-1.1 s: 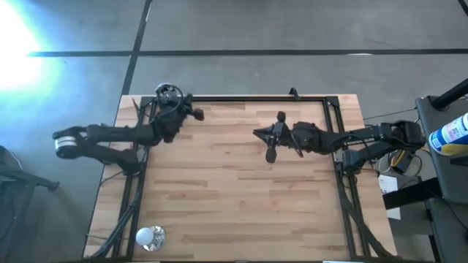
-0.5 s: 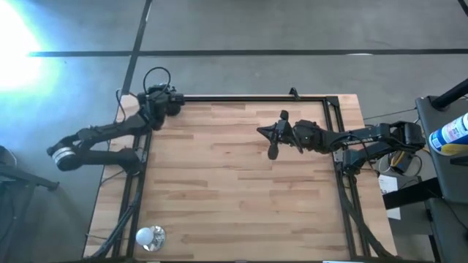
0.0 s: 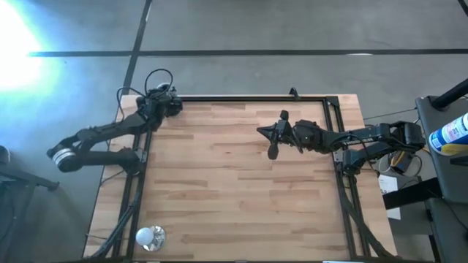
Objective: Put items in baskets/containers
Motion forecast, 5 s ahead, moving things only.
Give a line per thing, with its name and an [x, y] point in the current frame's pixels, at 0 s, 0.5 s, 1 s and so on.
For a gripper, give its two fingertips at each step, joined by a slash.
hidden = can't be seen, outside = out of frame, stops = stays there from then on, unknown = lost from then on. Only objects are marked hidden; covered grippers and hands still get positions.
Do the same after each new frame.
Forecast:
robot's left gripper: [163, 95]/[165, 95] [165, 97]/[168, 98] [187, 116]/[187, 116] [183, 123]/[183, 123] [179, 128]/[179, 128] stops
robot's right gripper: [257, 129]/[257, 129] [257, 130]/[257, 130] [272, 145]/[272, 145] [291, 150]/[291, 150] [295, 145]/[295, 145] stops

